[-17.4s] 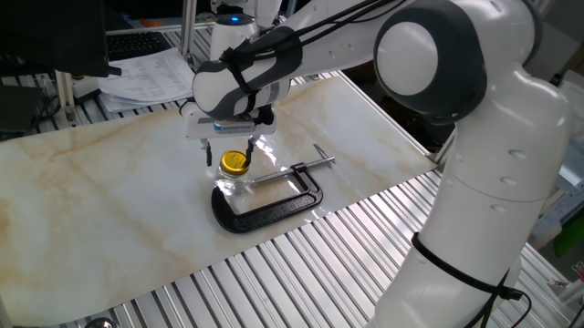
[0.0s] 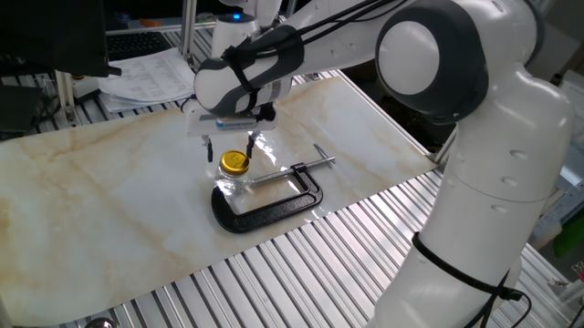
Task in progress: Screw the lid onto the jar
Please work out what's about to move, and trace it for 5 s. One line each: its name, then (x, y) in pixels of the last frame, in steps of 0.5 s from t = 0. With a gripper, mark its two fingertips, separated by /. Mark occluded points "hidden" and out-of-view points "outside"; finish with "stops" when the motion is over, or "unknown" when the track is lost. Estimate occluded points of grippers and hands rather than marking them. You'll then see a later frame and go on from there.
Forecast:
gripper: (246, 160)/(212, 164) (246, 150)/(213, 154) (241, 122)/(209, 129) (236, 114)/(207, 123) (237, 124)/(208, 133) (243, 137)/(214, 145) (244, 143)/(214, 151) (246, 152)/(216, 162) (247, 153)/(218, 163) stops

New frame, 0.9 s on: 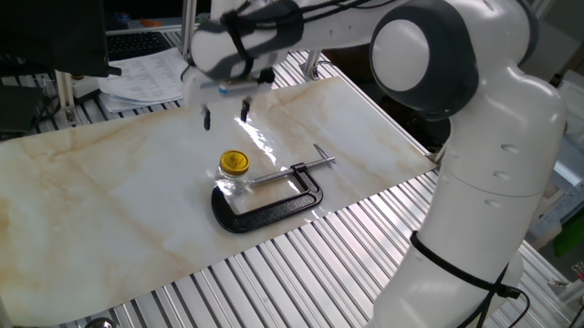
gripper: (242, 128)/(210, 134) (236, 113)/(207, 121) (237, 123)/(207, 132) (243, 134)/(213, 143) (244, 142)/(214, 151) (246, 152)/(216, 161) (247, 153)/(218, 163) (248, 156)/(219, 166) stops

